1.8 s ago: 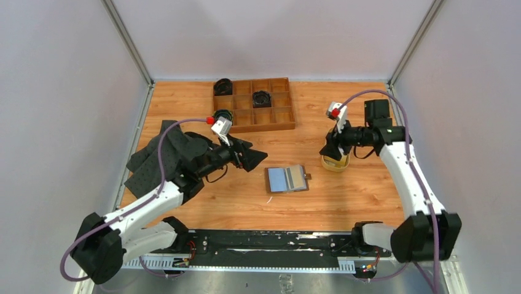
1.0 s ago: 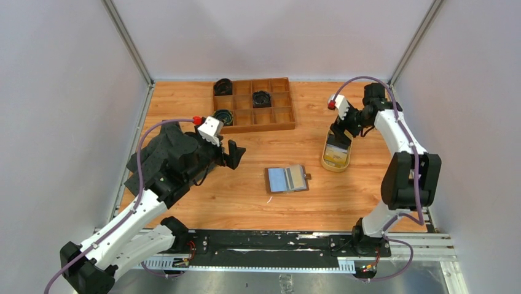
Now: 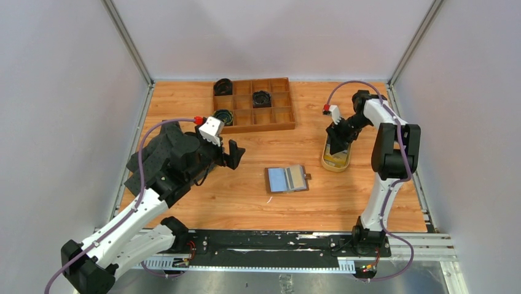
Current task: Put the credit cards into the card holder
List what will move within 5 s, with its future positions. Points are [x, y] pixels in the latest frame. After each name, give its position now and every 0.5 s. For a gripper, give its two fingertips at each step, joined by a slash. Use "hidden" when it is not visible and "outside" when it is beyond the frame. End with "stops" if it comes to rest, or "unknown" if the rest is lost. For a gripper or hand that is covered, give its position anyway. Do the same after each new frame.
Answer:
robot's right gripper: [331, 153]/[336, 146] [331, 156]/[336, 149] [331, 158]/[336, 152] [333, 158]/[339, 151] [331, 159]/[335, 153] [332, 159]/[337, 152] [332, 163]/[335, 157] [327, 165]/[330, 160] [327, 163]/[332, 157] [327, 164]/[331, 159] [325, 165]/[328, 161]

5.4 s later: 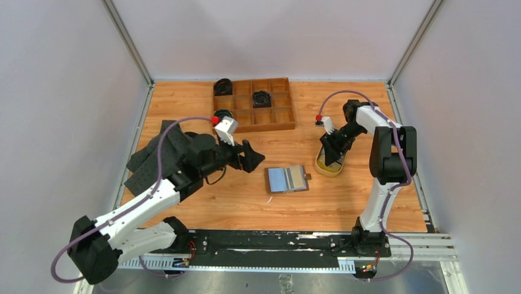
robot's left gripper: [247, 149]/[264, 156] [291, 164]/[299, 166] [310, 172]/[317, 173] [315, 174]/[322, 175] [316, 174]/[322, 174] [316, 173]/[322, 174] [316, 174]/[322, 174] [316, 173]/[321, 173] [314, 160]/[322, 162] [286, 145]/[301, 156] [272, 143]/[288, 158]
robot's right gripper: [326, 165]/[330, 159] [327, 162]/[332, 156] [328, 162]/[332, 157] [327, 164]/[331, 160] [326, 167]/[329, 163] [325, 165]/[328, 162] [323, 166]/[325, 164] [325, 167]/[325, 167] [330, 157]/[330, 157] stops

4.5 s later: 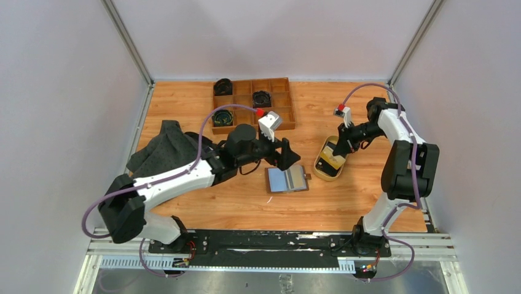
robot's left gripper: [284, 144]/[300, 156] [273, 144]/[288, 160] [294, 157]/[302, 176] [307, 151]/[313, 172] [312, 152]/[318, 173] [317, 147]/[321, 166] [317, 147]/[320, 159] [321, 150]/[322, 156] [323, 157]/[323, 157] [325, 156]/[325, 156] [313, 142]/[316, 150]

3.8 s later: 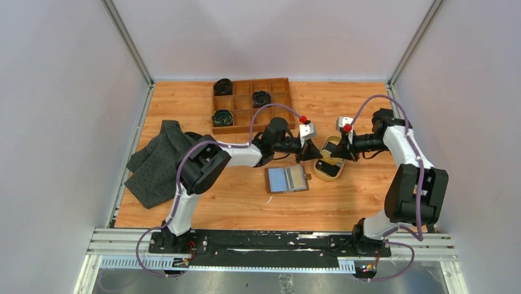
robot's left gripper: [323, 157]/[323, 157] [325, 156]/[325, 156] [323, 152]/[324, 155] [297, 142]/[302, 151] [259, 148]/[270, 159] [242, 157]/[257, 167] [249, 163]/[263, 171] stops

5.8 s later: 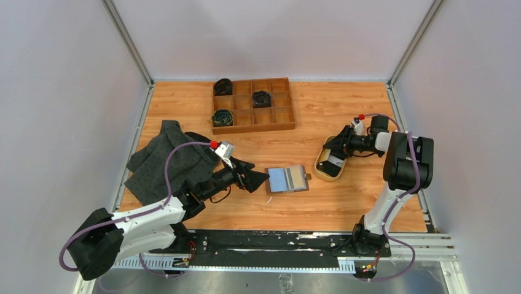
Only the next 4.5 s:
robot's left gripper: [255, 165]/[269, 174] [255, 165]/[269, 174] [256, 165]/[269, 174] [257, 164]/[270, 173] [260, 165]/[273, 174] [261, 166]/[274, 175] [261, 166]/[274, 175] [270, 162]/[282, 173] [291, 158]/[303, 170] [305, 152]/[318, 160]

